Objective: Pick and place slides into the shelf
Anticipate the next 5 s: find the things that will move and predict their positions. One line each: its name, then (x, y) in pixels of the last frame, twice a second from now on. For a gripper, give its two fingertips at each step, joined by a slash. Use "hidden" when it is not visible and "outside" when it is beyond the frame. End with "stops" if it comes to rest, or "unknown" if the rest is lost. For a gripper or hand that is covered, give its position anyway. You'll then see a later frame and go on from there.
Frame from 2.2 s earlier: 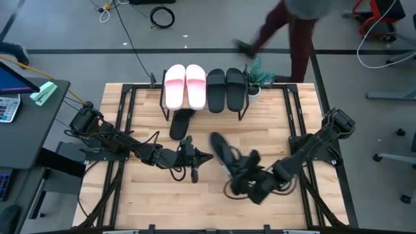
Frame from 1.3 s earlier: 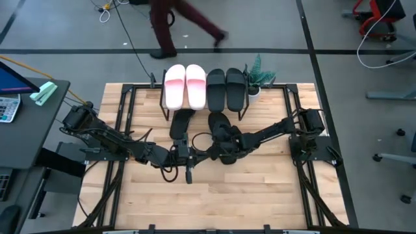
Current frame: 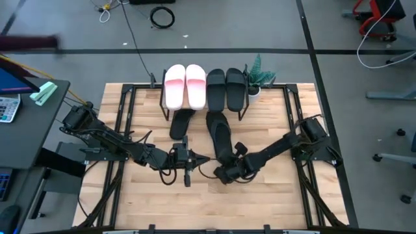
black flip-flop: (220, 136) (215, 124) (214, 125) (214, 125) (213, 121) (211, 119) stops
robot's left gripper: (210, 158)/(210, 159) (210, 158)/(210, 159) (210, 158)/(210, 159) (210, 159)/(210, 159) (210, 159)/(210, 159) (210, 158)/(210, 159) (210, 154)/(211, 155) (210, 153)/(210, 154) (176, 133)/(176, 134) (158, 127)/(158, 129) (161, 139)/(161, 140)
robot's right gripper: (222, 154)/(222, 154) (211, 137)/(211, 137) (211, 142)/(211, 142) (213, 143)/(213, 143) (211, 137)/(211, 137) (209, 134)/(209, 134) (205, 135)/(205, 135) (205, 138)/(205, 138) (237, 134)/(237, 133) (264, 136)/(264, 135) (263, 157)/(263, 156)

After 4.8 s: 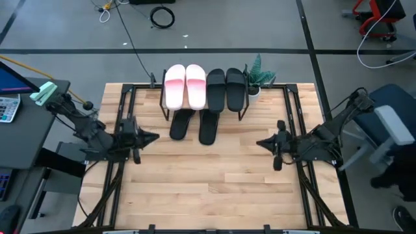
robot's left gripper: (159, 134)/(159, 135) (158, 143)/(158, 144) (153, 142)/(152, 143) (154, 144)/(154, 145) (157, 147)/(157, 148) stops
robot's right gripper: (256, 143)/(257, 142) (268, 154)/(268, 154) stops

